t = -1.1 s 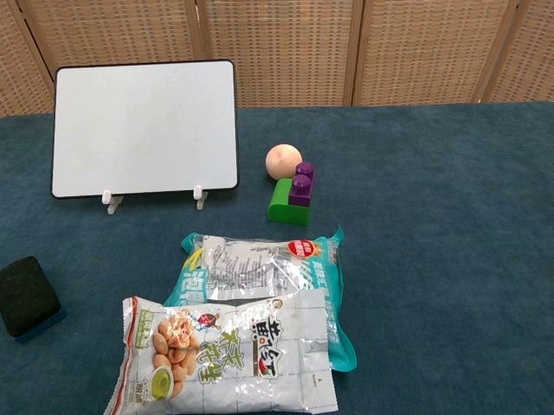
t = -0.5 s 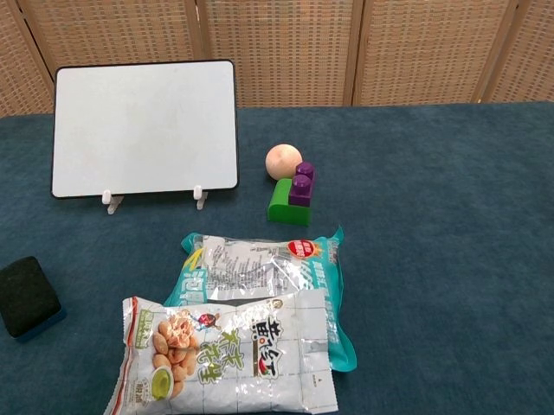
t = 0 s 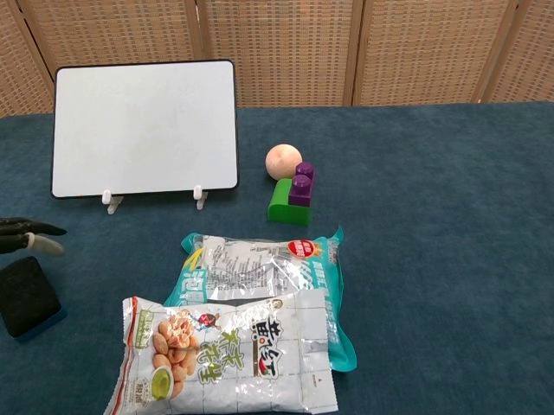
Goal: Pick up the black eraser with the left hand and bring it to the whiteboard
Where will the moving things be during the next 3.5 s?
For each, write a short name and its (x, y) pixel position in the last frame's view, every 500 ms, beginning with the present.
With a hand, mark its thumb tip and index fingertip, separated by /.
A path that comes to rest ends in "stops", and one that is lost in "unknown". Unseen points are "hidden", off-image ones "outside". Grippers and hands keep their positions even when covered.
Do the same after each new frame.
black eraser with blue base: (28, 299) (28, 300) (25, 283) (42, 177) (87, 96) (112, 107) (118, 116) (118, 116)
left robot hand: (0, 322)/(63, 252) (6, 338)/(75, 276) (18, 314)/(61, 269) (53, 203)/(71, 157) (111, 117)/(114, 75) (137, 125)/(139, 88) (141, 118)/(147, 46) (97, 107)/(93, 5)

